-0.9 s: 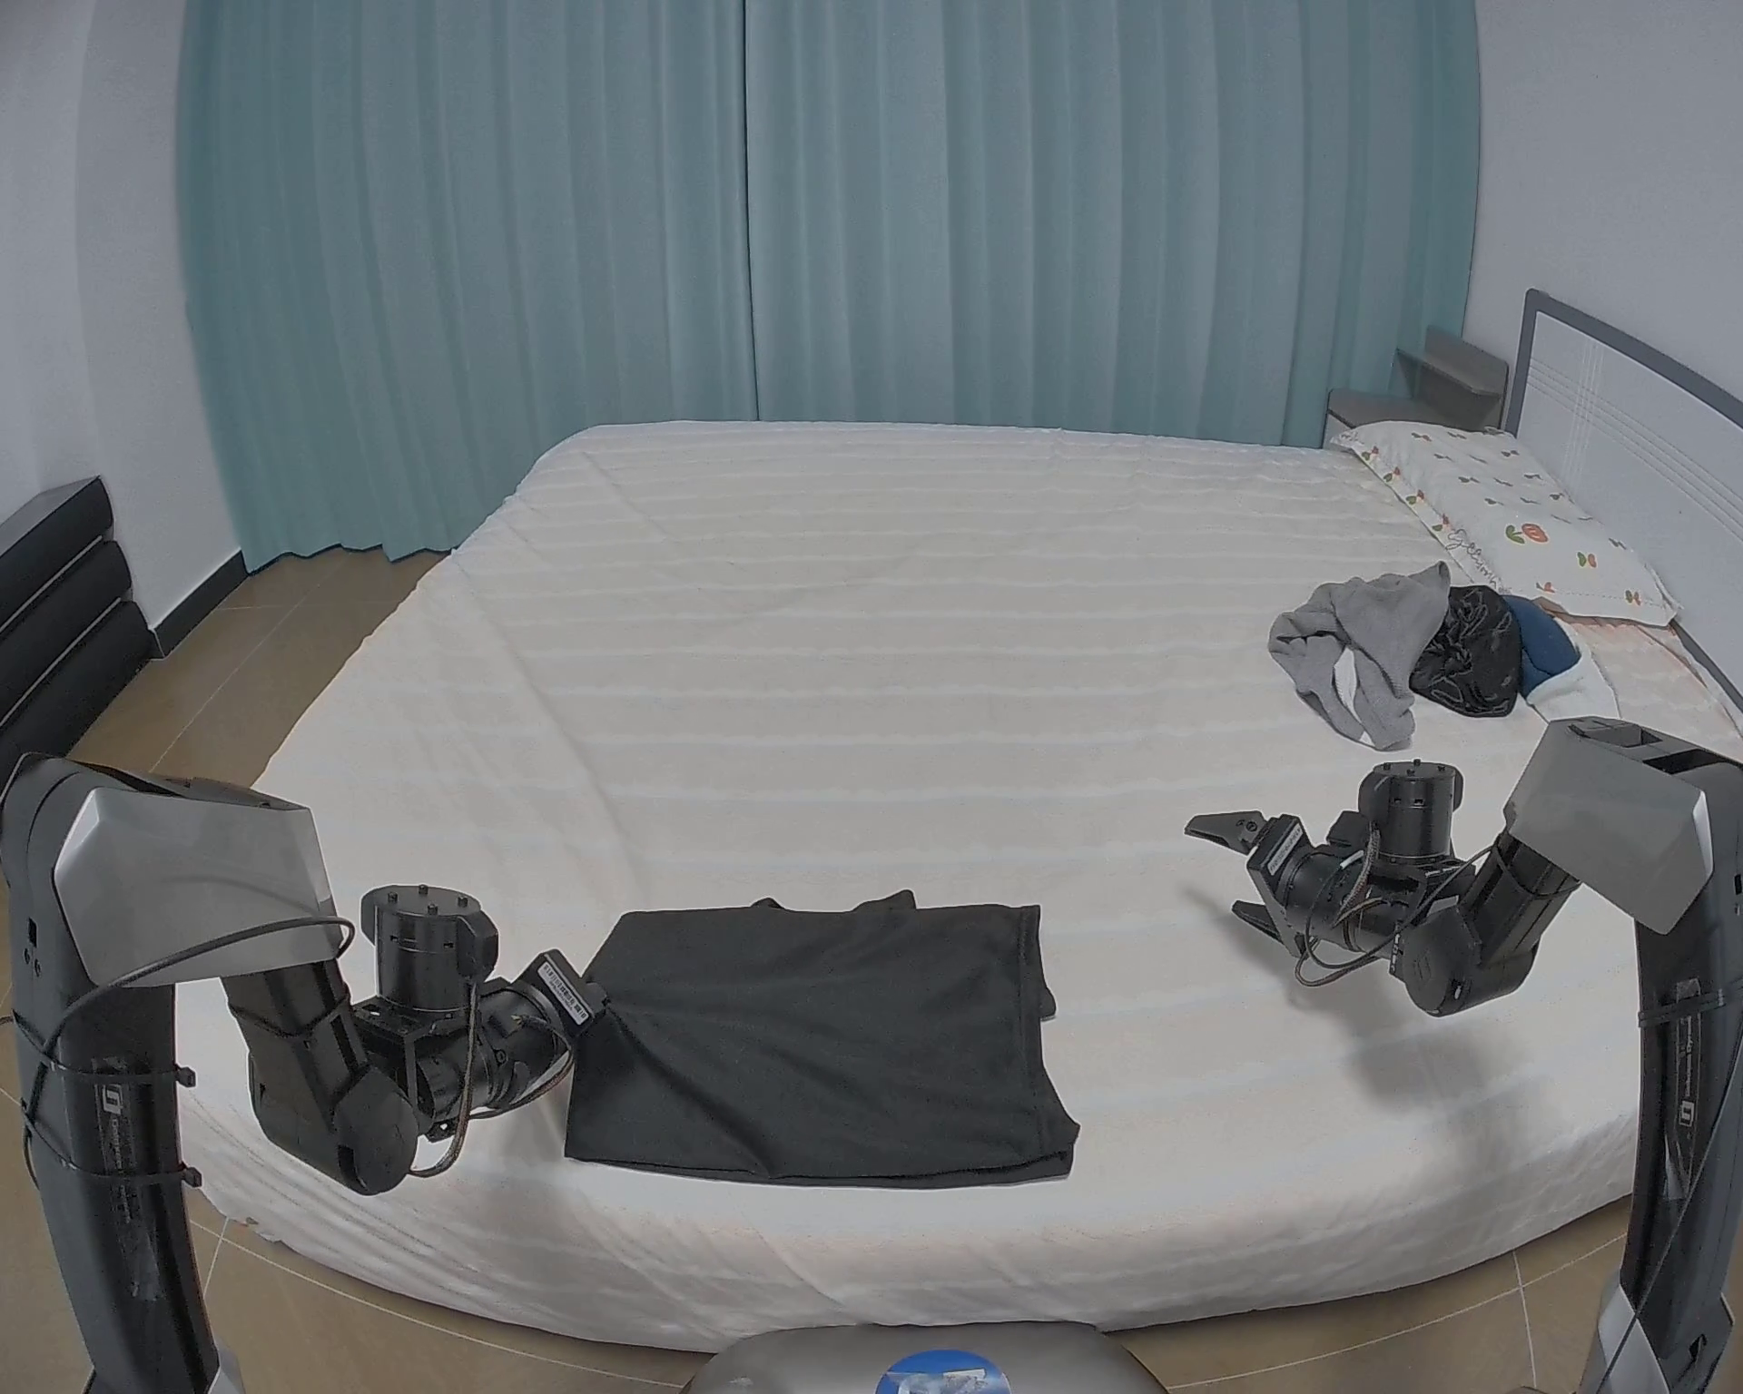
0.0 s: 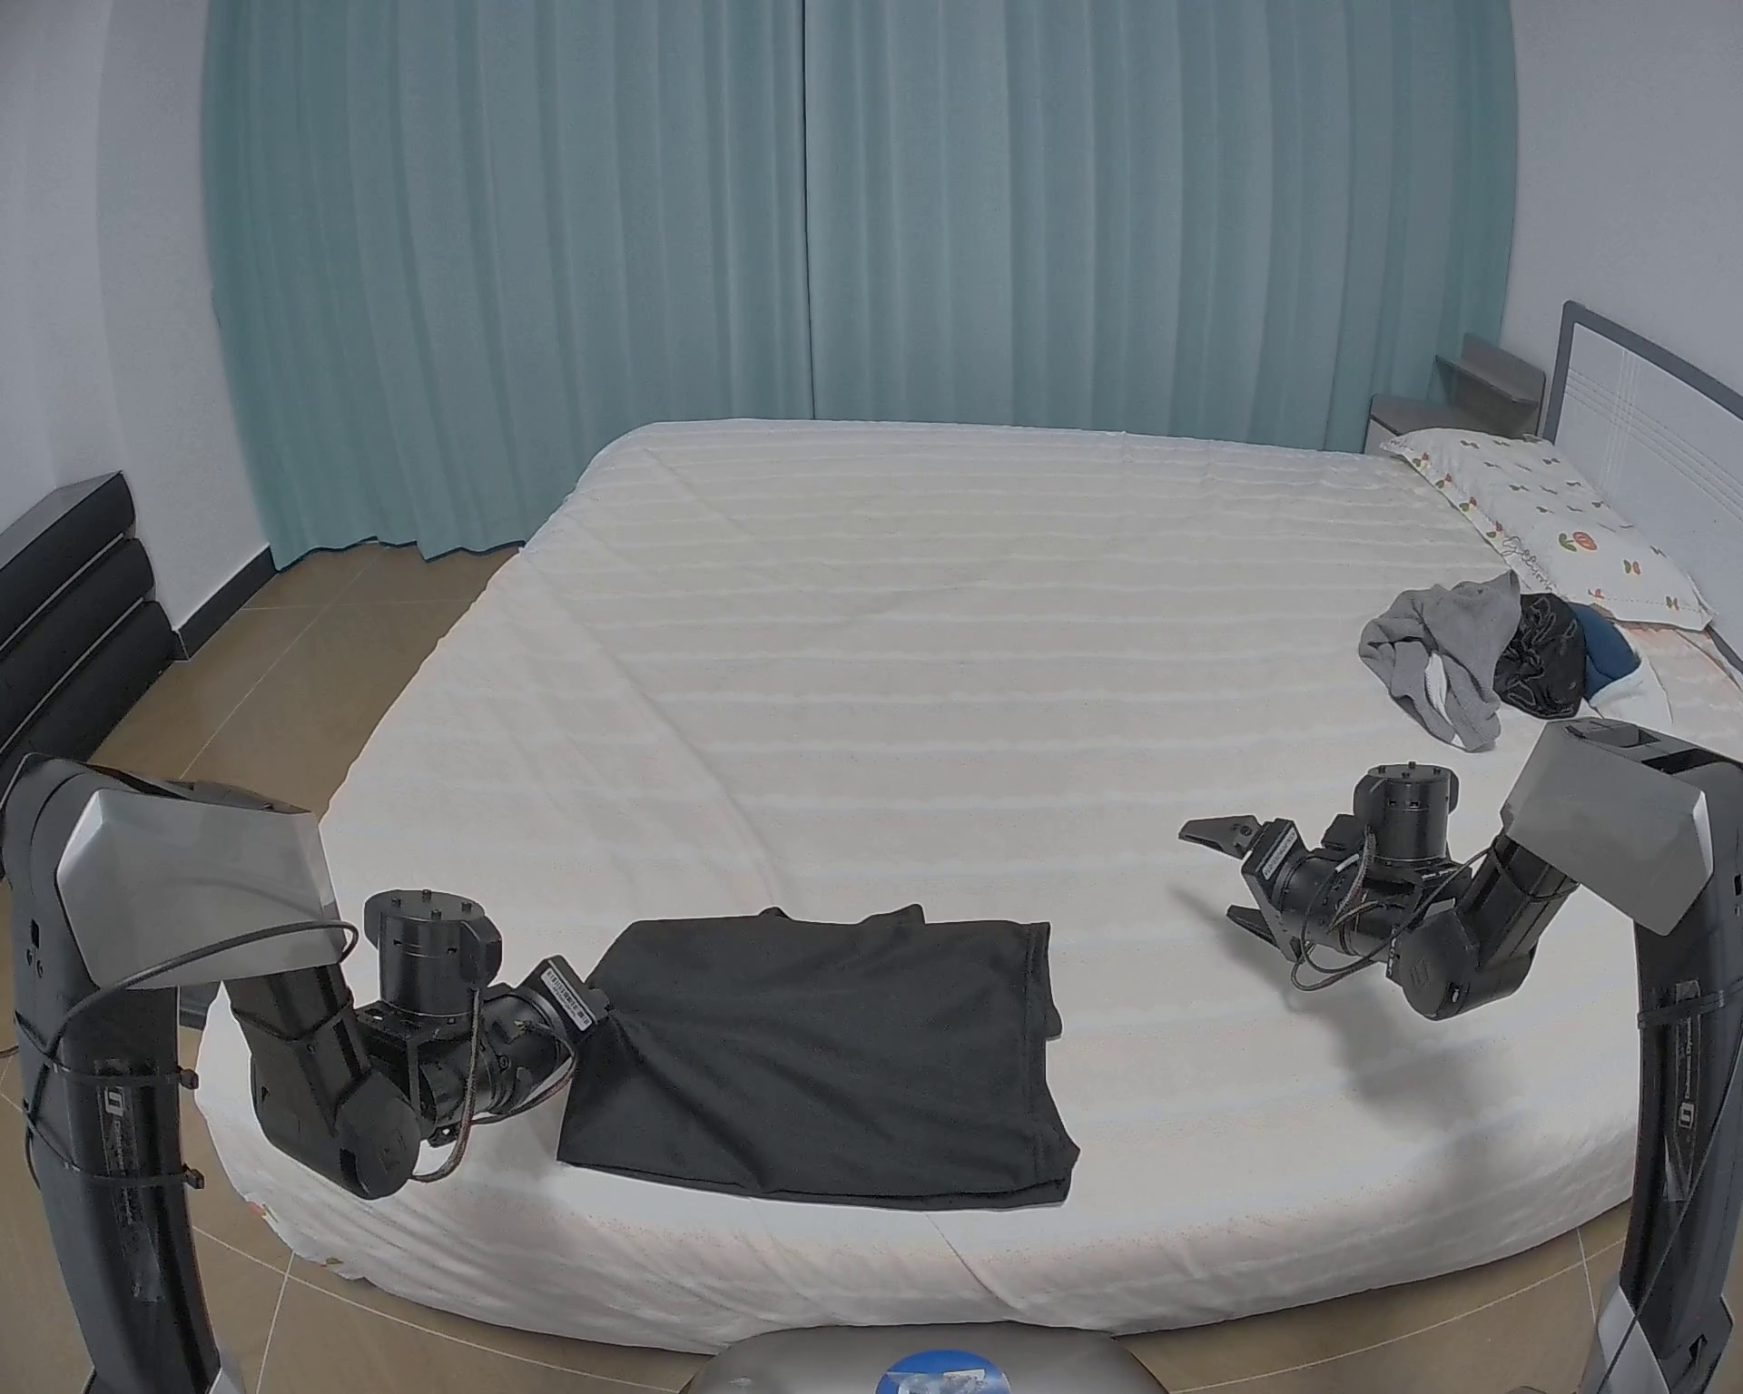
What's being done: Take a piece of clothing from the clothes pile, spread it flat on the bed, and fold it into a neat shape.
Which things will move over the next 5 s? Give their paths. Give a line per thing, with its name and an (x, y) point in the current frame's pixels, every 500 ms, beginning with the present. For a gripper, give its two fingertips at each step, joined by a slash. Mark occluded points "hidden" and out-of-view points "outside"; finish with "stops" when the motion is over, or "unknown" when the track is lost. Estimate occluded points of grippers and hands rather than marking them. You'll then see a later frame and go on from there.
robot's left gripper: (595, 1006)/(600, 1001) (558, 1041)/(634, 968) (524, 1028)/(586, 943) (469, 1036)/(519, 944) (352, 939)/(419, 855) (206, 841)/(287, 771) (107, 870)/(189, 820) (48, 999)/(143, 1009) outside/(102, 1117) outside/(98, 1141) (34, 1131)/(150, 1181)
robot's right gripper: (1188, 828)/(1233, 906) (1188, 829)/(1233, 907) (1189, 831)/(1235, 909) (1171, 829)/(1231, 898) (1247, 822)/(1328, 867) (1405, 870)/(1487, 869) (1513, 1067)/(1597, 1007) (1597, 1125)/(1682, 1042) (1618, 1182)/(1721, 1083) (1649, 1182)/outside (1648, 1163)/outside

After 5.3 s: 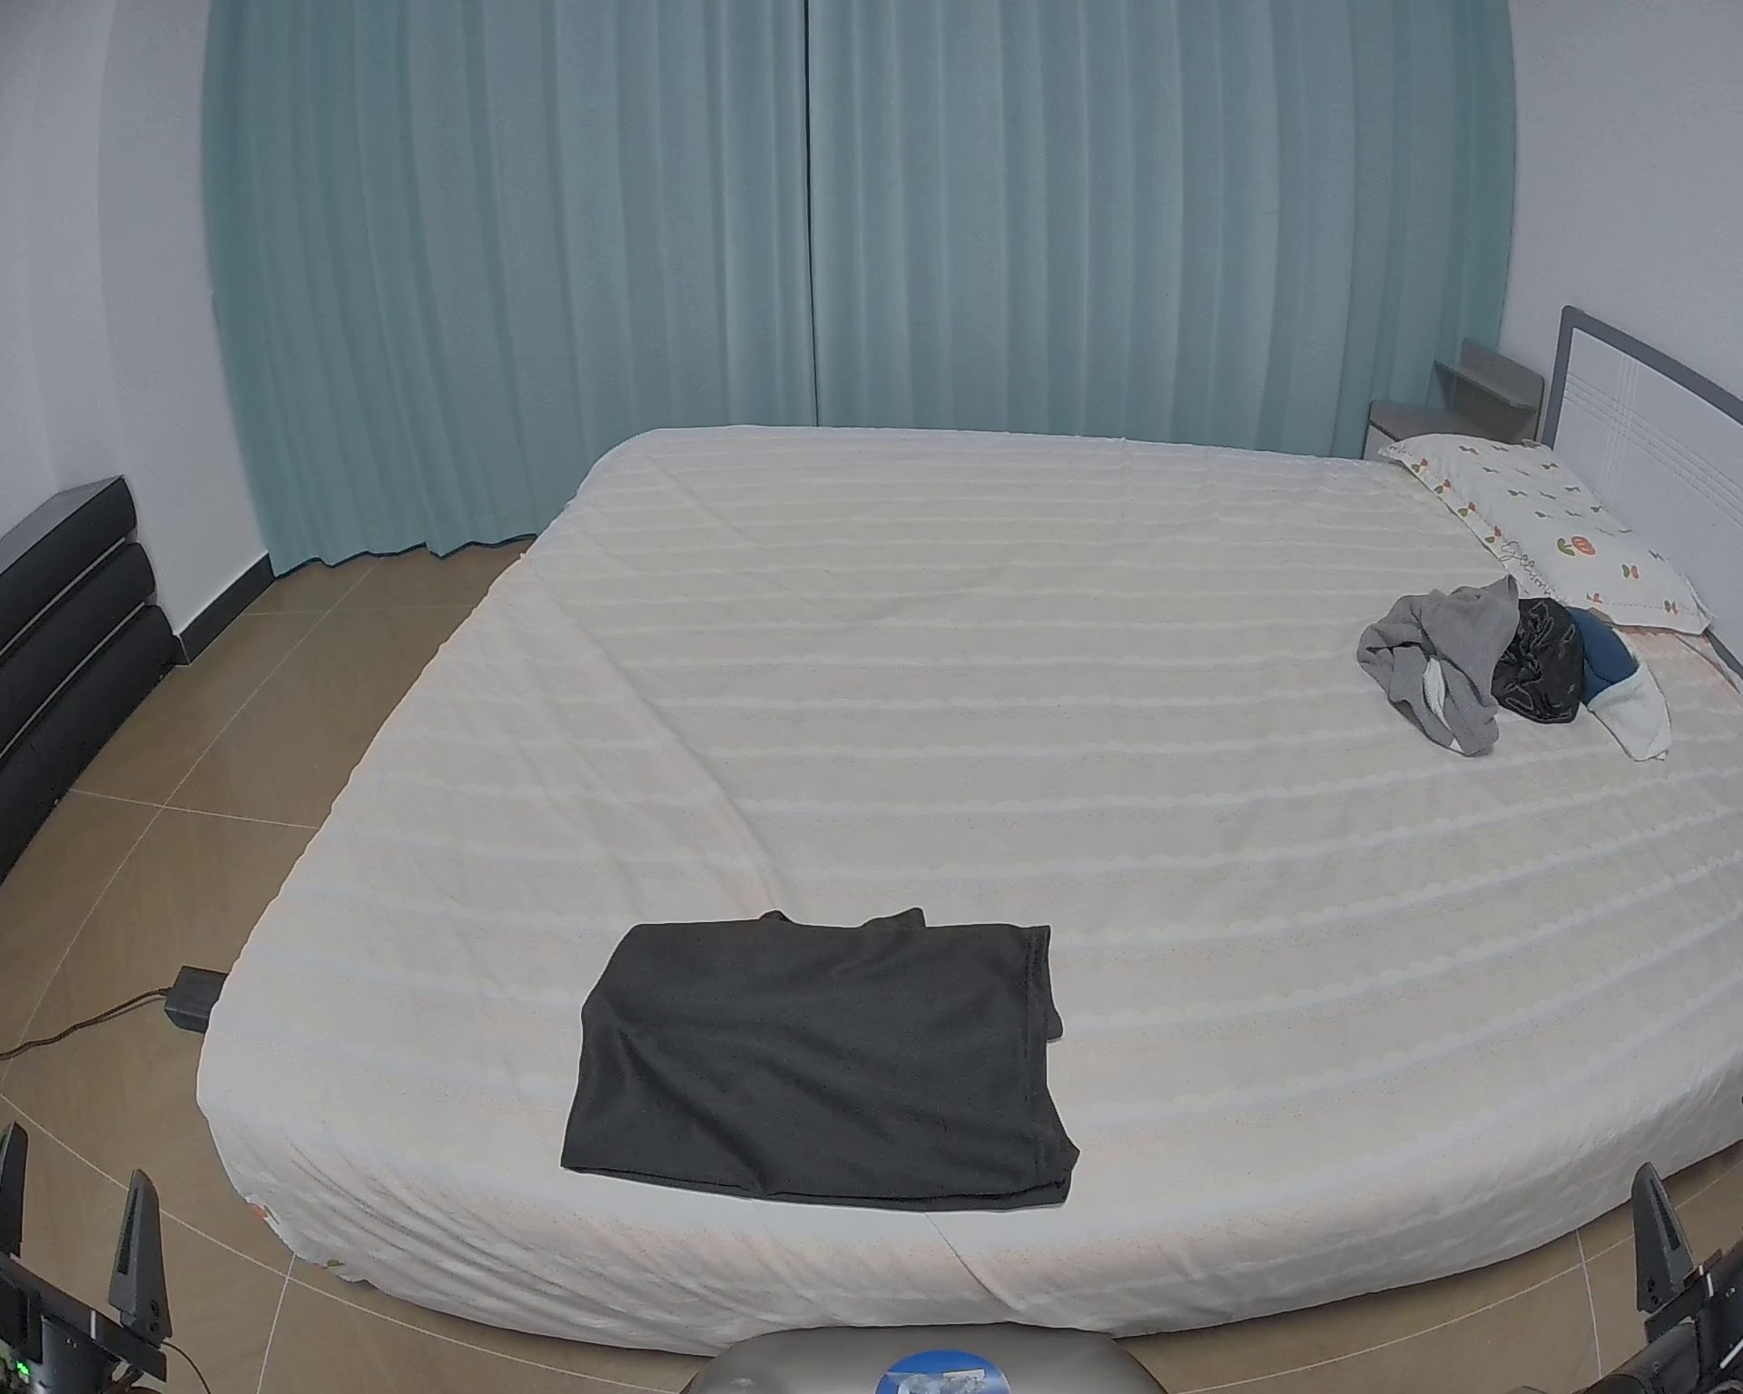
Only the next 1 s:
robot's left gripper: (28, 1131)/(146, 1179) (66, 1152)/(182, 1207) (68, 1157)/(188, 1213)

